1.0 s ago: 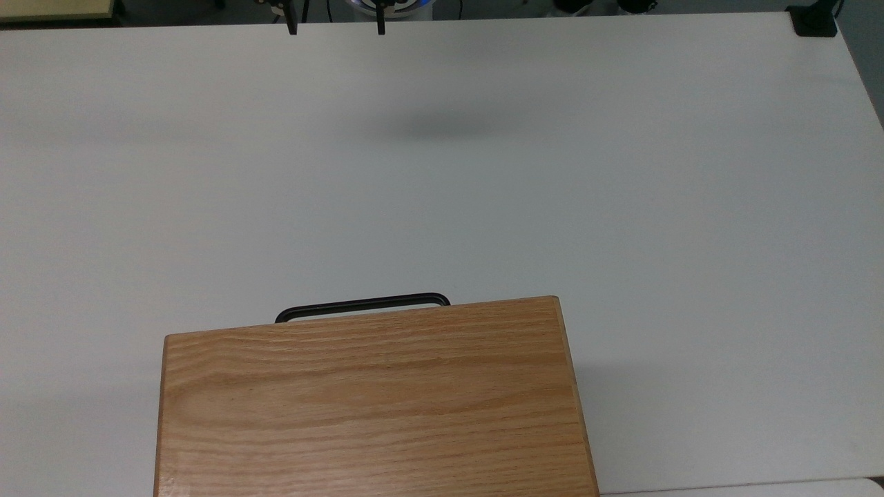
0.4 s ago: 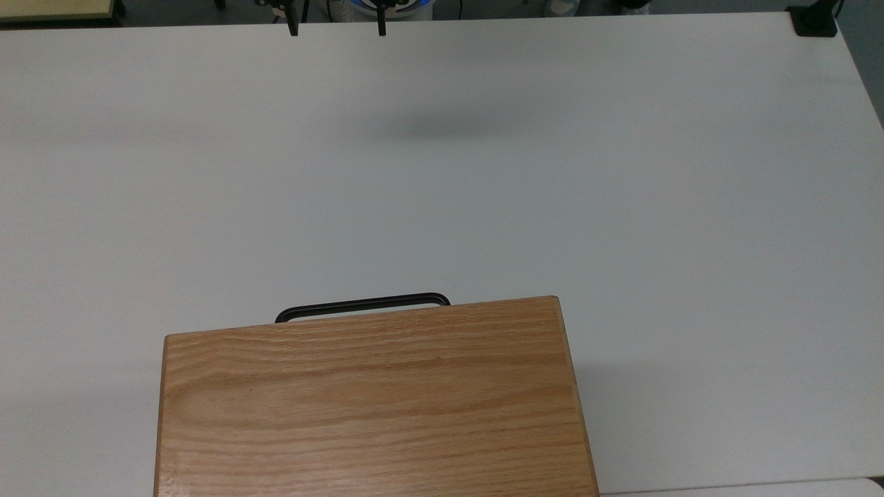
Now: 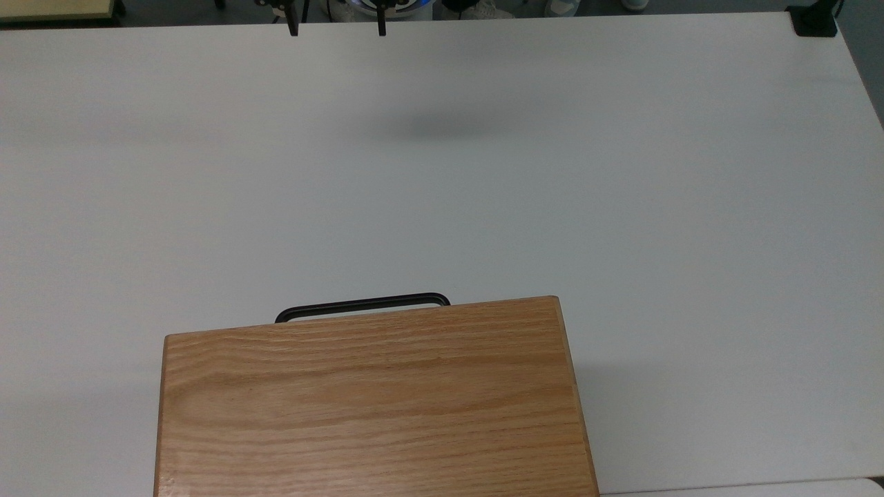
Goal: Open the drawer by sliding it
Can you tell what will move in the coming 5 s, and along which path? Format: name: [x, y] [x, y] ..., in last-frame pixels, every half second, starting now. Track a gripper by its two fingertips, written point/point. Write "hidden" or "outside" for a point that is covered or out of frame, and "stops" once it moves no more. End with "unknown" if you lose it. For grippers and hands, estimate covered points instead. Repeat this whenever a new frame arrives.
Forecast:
wooden drawer with black handle: [378, 425] [378, 425] [378, 425] [378, 425] [378, 425] [378, 425] [378, 425] [378, 425] [378, 416] [374, 325] [375, 238]
gripper: [301, 30]/[380, 29] [304, 30]/[383, 29] [322, 41]/[400, 39] [308, 68]/[384, 80] [319, 133]/[345, 168] [328, 231]/[328, 249] [315, 275]/[309, 292] [329, 303]/[323, 321] [334, 320]/[332, 327] [340, 211]/[342, 218] [343, 129]/[347, 136]

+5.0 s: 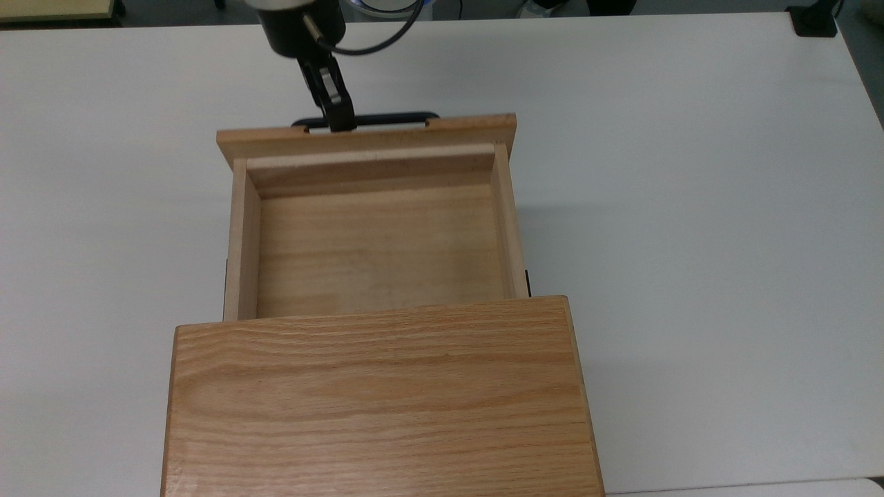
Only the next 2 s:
wooden drawer with black handle: [376, 240] [371, 216] stops
gripper: [344, 134]/[347, 141] [342, 107]/[347, 117] [336, 58]/[367, 99] outside/[380, 9] outside/[359, 12]

